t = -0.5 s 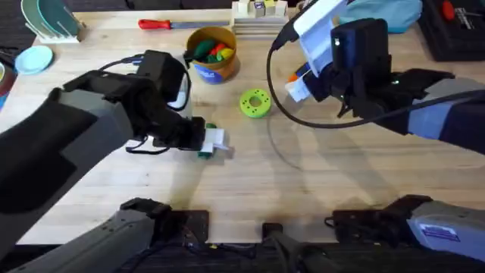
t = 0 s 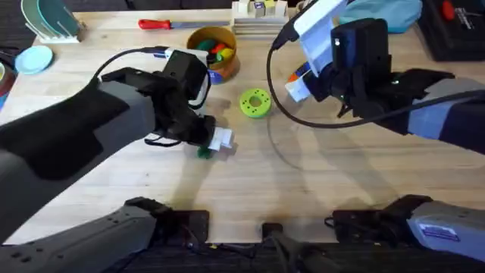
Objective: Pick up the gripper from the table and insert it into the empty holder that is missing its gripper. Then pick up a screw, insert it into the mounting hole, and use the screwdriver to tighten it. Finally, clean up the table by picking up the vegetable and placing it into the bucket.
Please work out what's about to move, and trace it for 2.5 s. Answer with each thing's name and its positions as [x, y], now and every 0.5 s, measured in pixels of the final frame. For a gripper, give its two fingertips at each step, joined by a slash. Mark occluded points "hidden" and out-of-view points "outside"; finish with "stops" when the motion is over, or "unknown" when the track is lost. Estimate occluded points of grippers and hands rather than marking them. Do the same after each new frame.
toy vegetable with green leaves: [208, 141] [208, 141] [208, 141] [206, 140] [205, 81] [212, 52]
left gripper: [230, 147]/[196, 140] [228, 147]/[199, 140] [226, 146]/[202, 140] [219, 143]/[200, 137] [217, 83]/[199, 79] [224, 53]/[205, 49]

